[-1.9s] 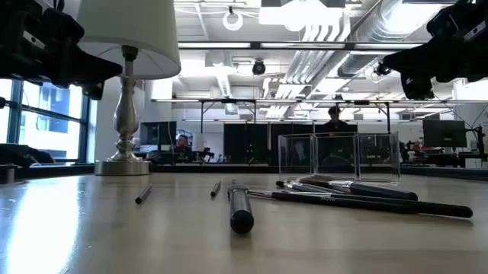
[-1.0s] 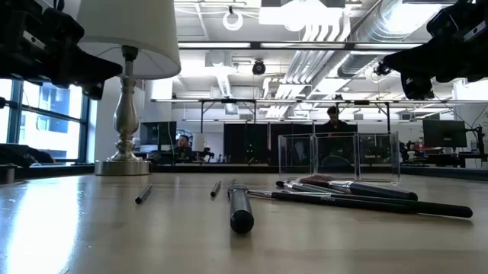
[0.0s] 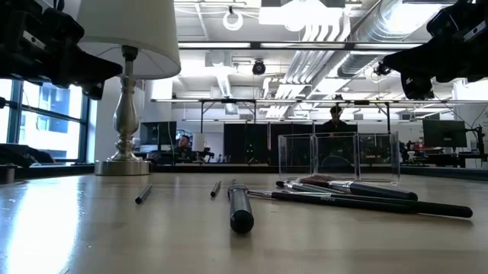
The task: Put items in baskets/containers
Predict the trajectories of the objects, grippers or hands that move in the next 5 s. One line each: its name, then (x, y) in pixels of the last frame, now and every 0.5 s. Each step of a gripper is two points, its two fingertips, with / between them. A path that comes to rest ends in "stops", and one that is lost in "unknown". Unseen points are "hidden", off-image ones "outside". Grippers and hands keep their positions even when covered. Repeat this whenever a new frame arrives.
thin black makeup brush: (216, 189) (216, 189) (216, 189) (216, 189) (216, 189) (216, 189) (216, 189) (216, 189) (214, 189) (208, 188) (201, 187)
robot's left gripper: (120, 72)/(120, 72) (120, 72)/(120, 72) (123, 68)/(123, 68) (141, 79)/(141, 79) (157, 103)/(157, 103) (130, 132)/(130, 132) (147, 144)/(163, 144) (192, 138)/(211, 132) (206, 143)/(223, 138) (208, 175)/(225, 172) (202, 189)/(218, 187)

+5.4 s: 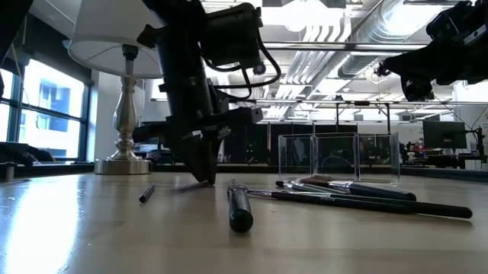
thin black makeup brush: (195, 186) (190, 186) (196, 186) (196, 186) (196, 186) (196, 186) (196, 186) (194, 185) (191, 185) (189, 168) (235, 130)
slim dark makeup brush: (147, 193) (140, 193) (140, 193) (152, 193) (160, 193) (164, 193) (164, 193) (153, 193) (64, 195) hidden hidden
robot's left gripper: (201, 190)/(205, 189) (211, 180)/(212, 180) (225, 156)/(225, 156) (226, 156)/(226, 156) (220, 154)/(226, 155) (212, 180)/(223, 181) (214, 177)/(224, 178) (216, 189)/(225, 191) (220, 185)/(220, 185) (222, 152)/(222, 152) (244, 109)/(244, 109)

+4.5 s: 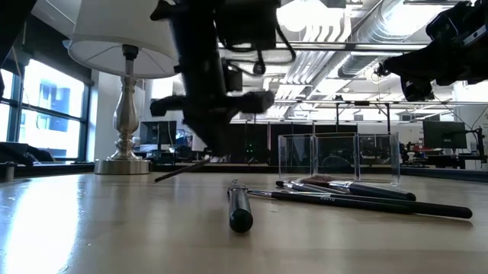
thin black makeup brush: (189, 168) (235, 130) (294, 81) (300, 85) (297, 103) (295, 120) (293, 128) (292, 135) (295, 144) (302, 150) (302, 150)
robot's left gripper: (222, 152)/(222, 152) (244, 109)/(244, 109) (290, 53)/(290, 53) (295, 53)/(295, 53) (301, 74)/(301, 74) (298, 83)/(298, 83) (295, 90)/(295, 90) (293, 104)/(293, 104) (289, 108)/(294, 106) (297, 76)/(305, 70) (306, 46)/(316, 36)

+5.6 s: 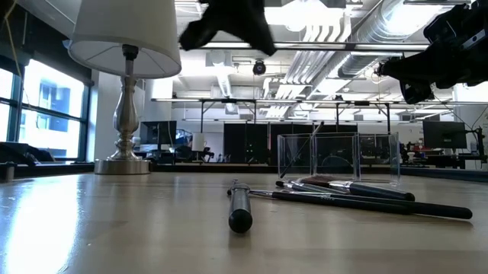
large fluffy powder brush: (358, 189) (358, 189) (358, 189) (358, 189) (358, 189) (358, 189) (358, 189) (360, 189) (363, 178) (342, 127) (321, 95)
robot's left gripper: (267, 58)/(268, 57) (189, 105)/(189, 105) (109, 131)/(109, 131) (91, 137)/(91, 137) (79, 140)/(79, 140) (85, 140)/(85, 140) (90, 138)/(90, 138) (89, 138)/(89, 138) (90, 138)/(90, 138) (99, 135)/(99, 135) (112, 131)/(112, 131)
robot's right gripper: (384, 69)/(384, 70) (380, 57)/(379, 58) (347, 31)/(347, 31) (321, 60)/(321, 60) (352, 129)/(352, 129) (348, 172)/(354, 171) (319, 170)/(336, 168) (335, 196)/(352, 195) (336, 197)/(342, 196) (315, 102)/(319, 105) (321, 70)/(321, 70)

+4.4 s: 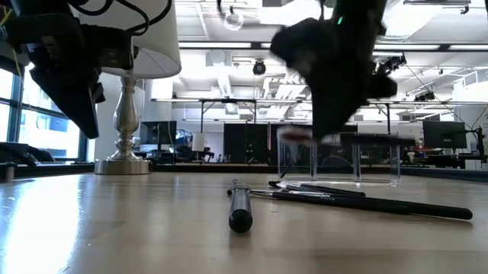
large fluffy powder brush: (345, 139) (329, 83) (289, 145) (281, 182) (281, 182) (281, 182) (281, 182) (275, 181) (252, 181) (213, 179) (220, 138)
slim dark makeup brush: hidden hidden hidden (130, 189) (103, 188) stops
robot's left gripper: (96, 135)/(96, 135) (112, 132)/(112, 132) (122, 126)/(122, 126) (159, 103)/(159, 103) (165, 101)/(166, 97) (226, 120)/(229, 116) (265, 161)/(268, 162) (245, 185)/(245, 188) (216, 189)/(216, 189) (176, 183)/(176, 184) (214, 118)/(214, 117)
robot's right gripper: (320, 130)/(324, 131) (326, 73)/(326, 73) (339, 54)/(339, 54) (318, 47)/(318, 47) (362, 56)/(362, 56) (464, 90)/(464, 90) (480, 95)/(480, 95) (470, 92)/(470, 92) (466, 91)/(466, 91) (457, 89)/(457, 89) (415, 80)/(415, 80)

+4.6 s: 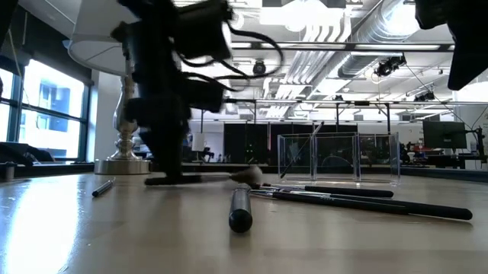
large fluffy powder brush: (205, 179) (223, 128) (241, 77) (254, 44) (253, 44) (254, 45) (256, 47) (263, 53) (292, 61) (331, 75) (336, 94)
robot's left gripper: (174, 179)/(173, 179) (227, 104)/(228, 103) (239, 63)/(241, 62) (243, 61)/(245, 60) (242, 62)/(244, 60) (244, 62)/(247, 60) (246, 62)/(249, 61) (244, 65)/(253, 59) (208, 67)/(218, 62) (184, 87)/(195, 82) (184, 85)/(195, 79)
robot's right gripper: (453, 88)/(453, 88) (401, 76)/(401, 77) (319, 39)/(320, 40) (264, 15)/(270, 29) (253, 27)/(261, 39) (254, 32)/(259, 40) (254, 35)/(255, 36) (254, 39)/(255, 39) (287, 53)/(287, 54) (324, 76)/(325, 76) (334, 85)/(334, 86)

